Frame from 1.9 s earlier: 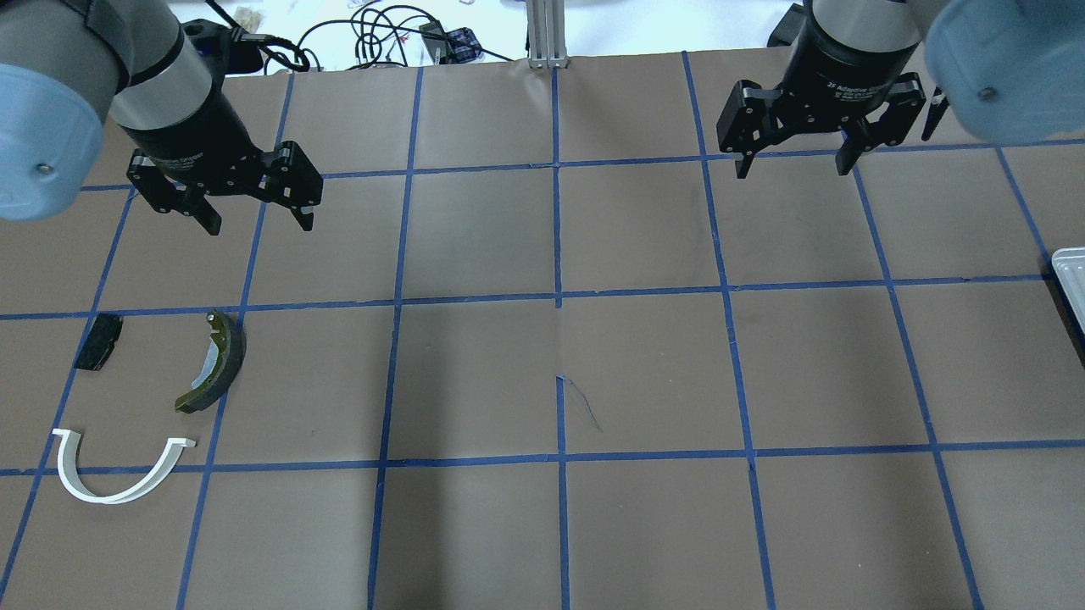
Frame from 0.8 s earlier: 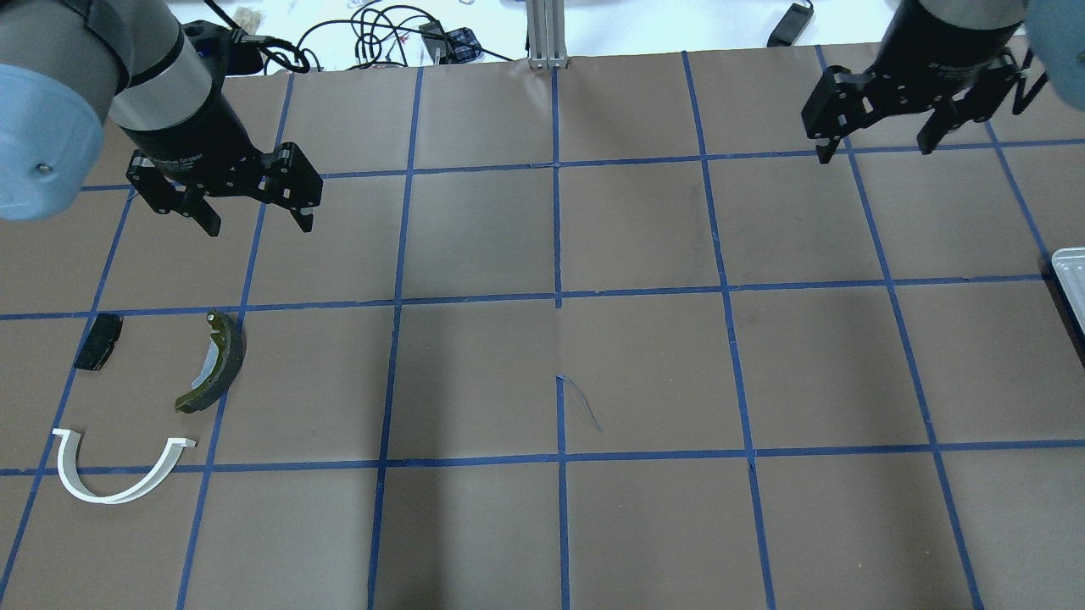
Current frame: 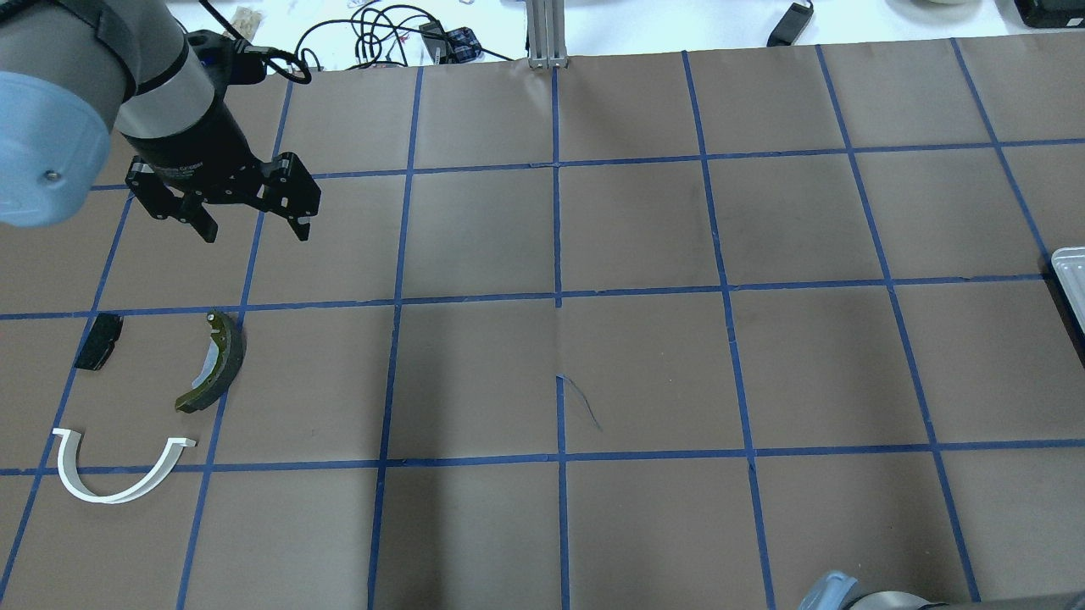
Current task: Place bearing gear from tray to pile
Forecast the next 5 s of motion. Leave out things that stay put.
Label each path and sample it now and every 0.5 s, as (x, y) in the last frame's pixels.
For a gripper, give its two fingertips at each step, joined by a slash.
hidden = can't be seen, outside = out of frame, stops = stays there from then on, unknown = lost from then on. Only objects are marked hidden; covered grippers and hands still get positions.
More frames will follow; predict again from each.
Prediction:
small black bearing gear: hidden hidden hidden hidden hidden hidden hidden hidden (769, 226) (601, 290) (525, 335)
robot's right gripper: outside outside outside outside outside outside outside (1015, 244)/(1034, 241) (762, 225)/(779, 226) (567, 289)/(584, 292) (516, 312)/(539, 316)

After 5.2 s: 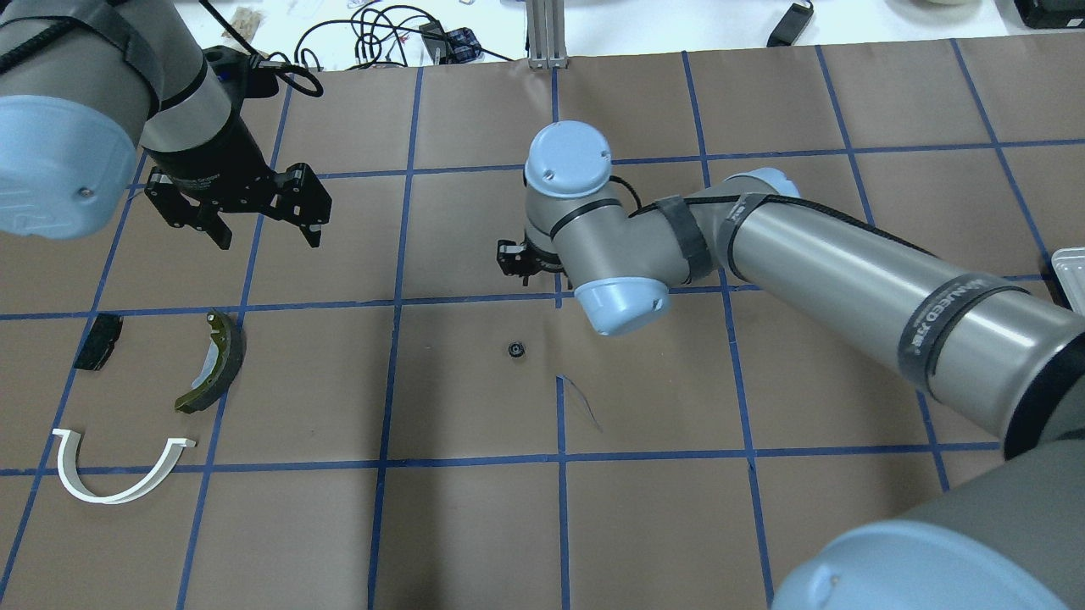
small black bearing gear: (515, 351) (515, 351) (515, 351) (515, 351) (515, 351) (515, 351) (500, 335) (468, 303) (436, 271) (338, 245) (200, 251)
robot's left gripper: (234, 243)/(315, 241) (305, 254)/(379, 250) (407, 289)/(473, 291) (455, 321)/(517, 323) (480, 331)/(537, 335) (491, 336)/(536, 339) (499, 341)/(530, 343) (505, 342)/(522, 343) (483, 303)/(497, 303) (333, 218)/(348, 218) (181, 243)/(195, 243)
robot's right gripper: (533, 279)/(572, 282) (702, 197)/(765, 195) (922, 195)/(994, 191) (1083, 274)/outside outside outside outside outside outside outside (944, 241)/(960, 239)

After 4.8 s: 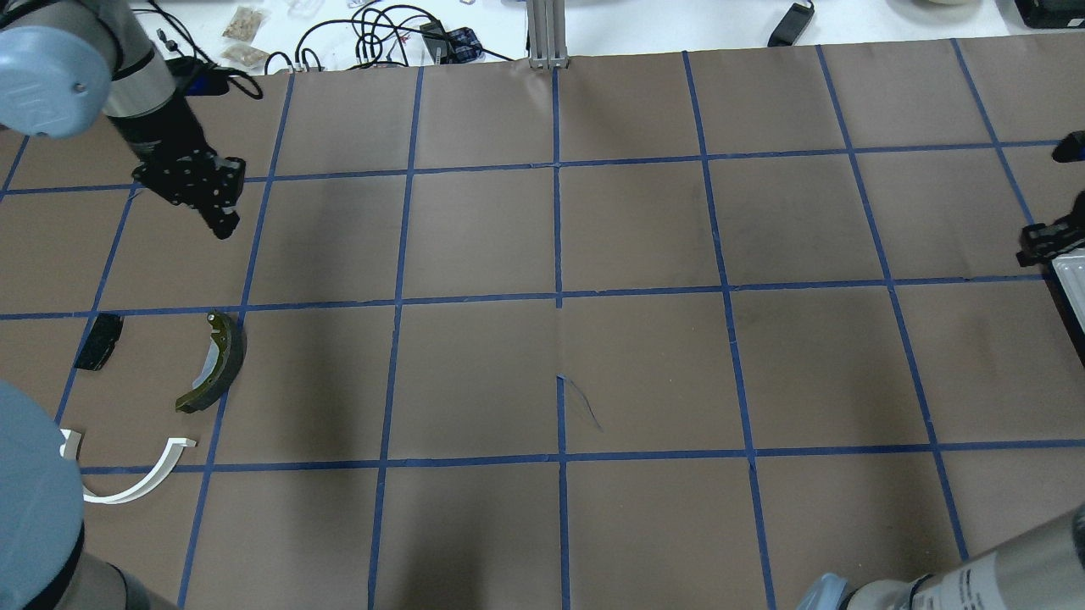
small black bearing gear: (224, 232) (158, 286) (154, 323) (171, 343) (176, 348) (181, 352) (181, 352) (181, 352) (181, 352) hidden hidden
small black bearing gear: hidden (763, 246) (609, 296) (538, 354) (535, 359) stops
robot's left gripper: (220, 225)/(234, 225) (151, 279)/(164, 279) (149, 318)/(162, 317) (166, 339)/(178, 338) (172, 345)/(184, 344) (161, 341)/(190, 339) (150, 287)/(208, 284) (279, 225)/(342, 227) (424, 258)/(488, 264) (485, 315)/(546, 322) (493, 350)/(551, 358)
robot's right gripper: (1026, 258)/(1043, 256) (784, 241)/(800, 241) (598, 297)/(613, 298) (528, 350)/(548, 352) (527, 310)/(578, 318) (631, 196)/(702, 199) (730, 126)/(817, 124) (739, 177)/(828, 176) (740, 166)/(829, 161) (737, 157)/(825, 149) (752, 158)/(842, 146)

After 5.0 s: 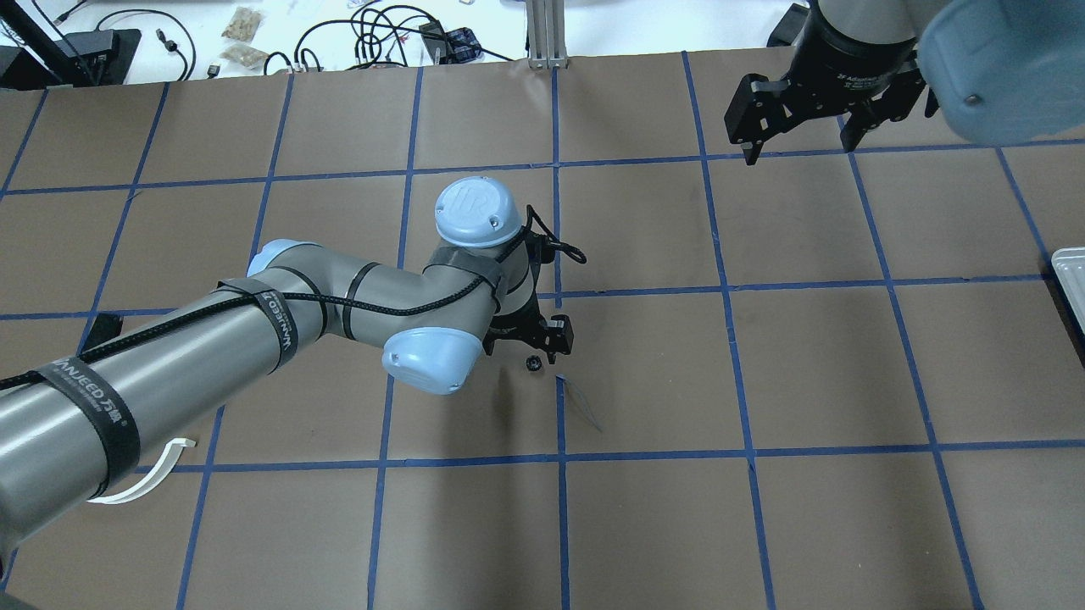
small black bearing gear: (534, 363) (534, 363) (534, 363) (534, 363) (521, 349) (490, 317) (460, 285) (267, 243) (151, 276) (151, 310) (152, 334)
robot's left gripper: (493, 349)/(551, 357) (505, 357)/(545, 363) (507, 360)/(547, 365) (511, 362)/(547, 367) (513, 366)/(546, 370) (523, 360)/(538, 361) (459, 290)/(474, 292) (259, 237)/(274, 238) (134, 283)/(148, 283) (141, 321)/(154, 321) (147, 340)/(161, 340)
robot's right gripper: (751, 158)/(842, 146) (752, 163)/(842, 152) (754, 173)/(844, 164) (758, 179)/(849, 172) (757, 183)/(849, 176) (749, 188)/(839, 184) stops

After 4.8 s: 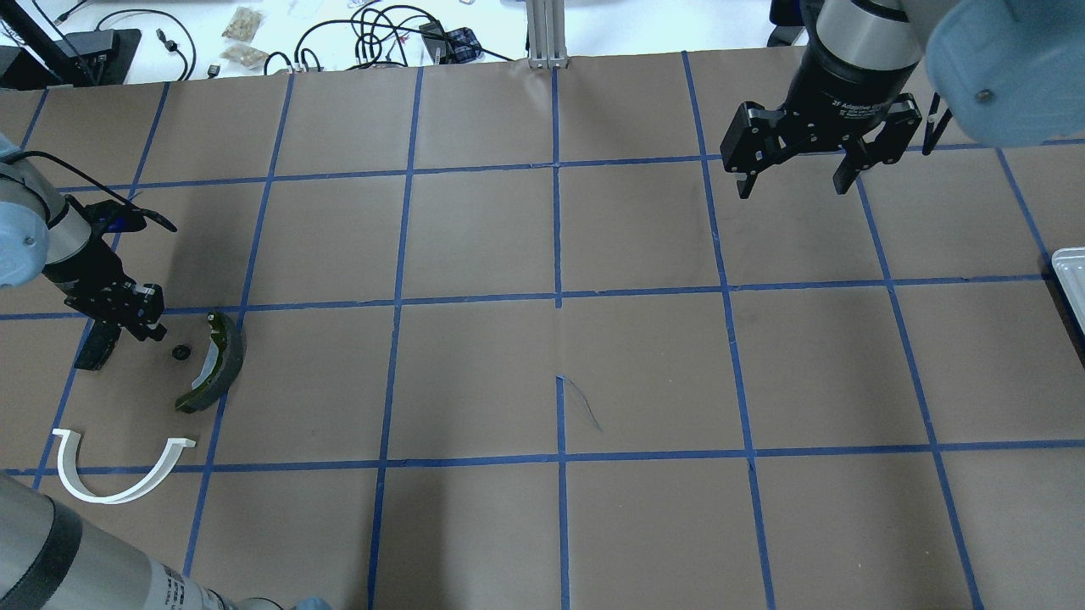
robot's left gripper: (147, 336)/(160, 335) (148, 346)/(161, 346) (150, 349)/(164, 349) (151, 349)/(166, 349) (138, 342)/(167, 342) (113, 268)/(165, 272) (133, 169)/(204, 172) (204, 143)/(280, 145) (256, 183)/(331, 188) (237, 230)/(317, 236) (238, 241)/(320, 242)

